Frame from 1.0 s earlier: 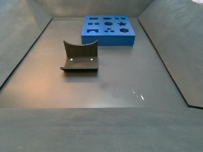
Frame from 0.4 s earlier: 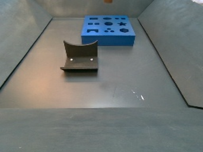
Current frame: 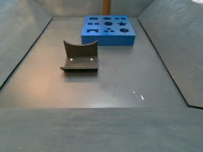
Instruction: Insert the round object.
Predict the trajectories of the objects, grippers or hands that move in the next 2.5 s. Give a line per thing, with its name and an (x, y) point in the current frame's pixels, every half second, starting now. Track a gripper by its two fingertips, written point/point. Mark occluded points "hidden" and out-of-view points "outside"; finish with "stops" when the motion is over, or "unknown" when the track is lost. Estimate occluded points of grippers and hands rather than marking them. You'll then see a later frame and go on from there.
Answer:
brown cylindrical peg: (107, 6) (108, 9) (109, 12) (109, 15) (108, 18) (108, 19)
robot gripper: outside (102, 3)/(113, 4) (104, 8)/(115, 8) (104, 12)/(114, 12) (103, 16)/(113, 16) (103, 19)/(113, 18)

